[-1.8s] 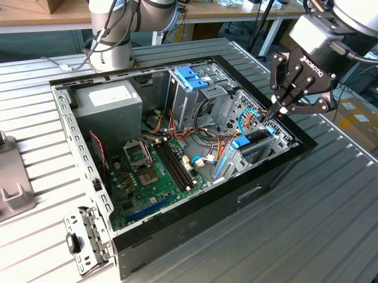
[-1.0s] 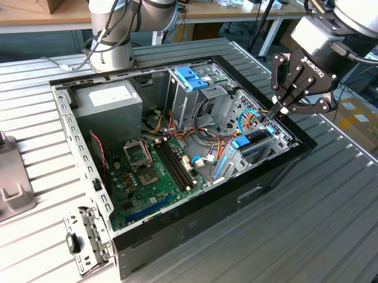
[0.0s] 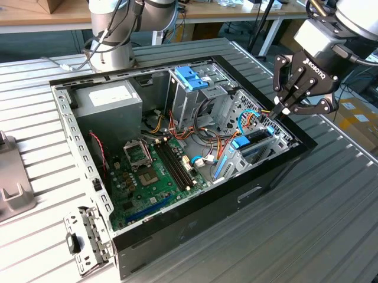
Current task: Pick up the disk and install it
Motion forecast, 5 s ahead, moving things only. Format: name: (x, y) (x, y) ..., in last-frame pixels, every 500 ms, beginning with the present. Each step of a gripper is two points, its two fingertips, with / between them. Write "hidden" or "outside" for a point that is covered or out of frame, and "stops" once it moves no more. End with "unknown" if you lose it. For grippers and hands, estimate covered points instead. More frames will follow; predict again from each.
gripper: (275, 115)/(275, 115) (276, 115)/(276, 116) (277, 115)/(277, 116) (279, 115)/(279, 115) (281, 114)/(281, 114) (283, 114)/(283, 114) (283, 113)/(283, 114) (283, 113)/(283, 114) (284, 113)/(284, 113) (285, 113)/(285, 113) (287, 112)/(287, 112)

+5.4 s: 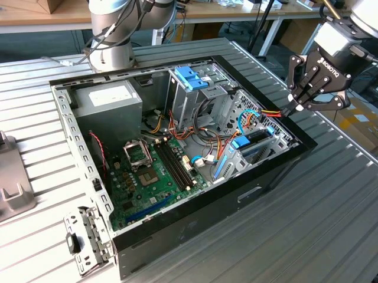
gripper: (288, 111)/(288, 112) (290, 111)/(290, 111) (292, 110)/(292, 110) (294, 109)/(294, 109) stops

